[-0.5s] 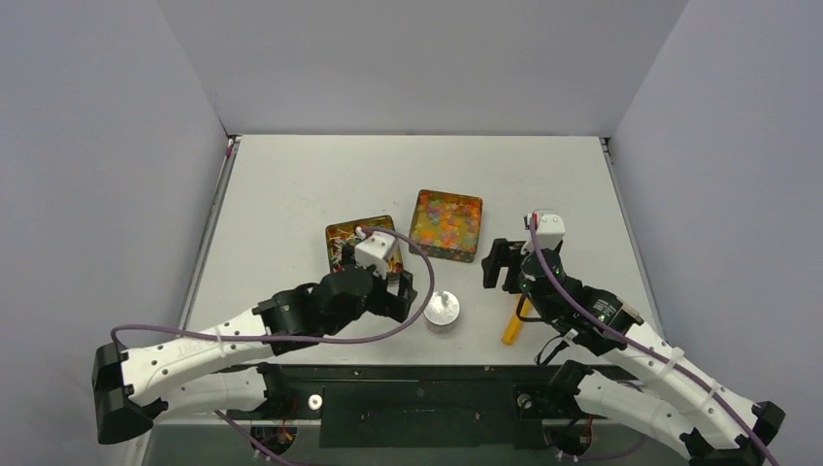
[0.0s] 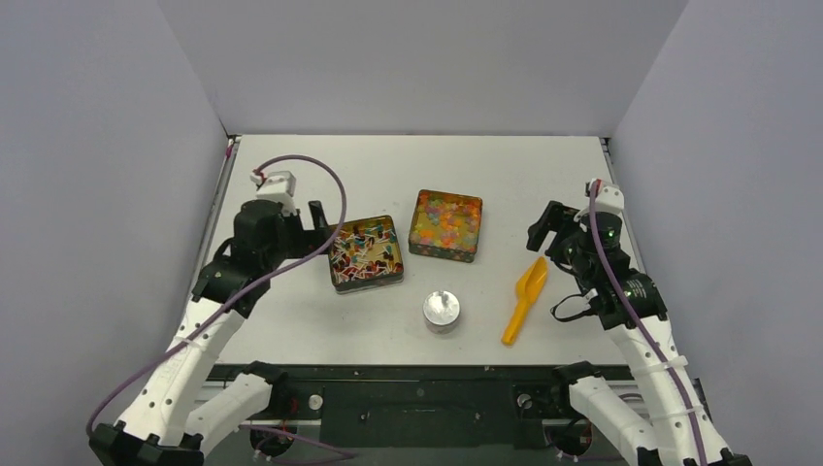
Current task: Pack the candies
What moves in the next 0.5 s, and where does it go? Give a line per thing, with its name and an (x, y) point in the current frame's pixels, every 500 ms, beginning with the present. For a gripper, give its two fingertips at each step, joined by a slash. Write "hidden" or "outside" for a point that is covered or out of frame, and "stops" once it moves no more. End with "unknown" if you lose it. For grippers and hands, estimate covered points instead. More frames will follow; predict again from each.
robot's left gripper: (294, 232)/(332, 230) (279, 249)/(316, 245)
robot's right gripper: (531, 228)/(560, 238) (538, 245)/(570, 256)

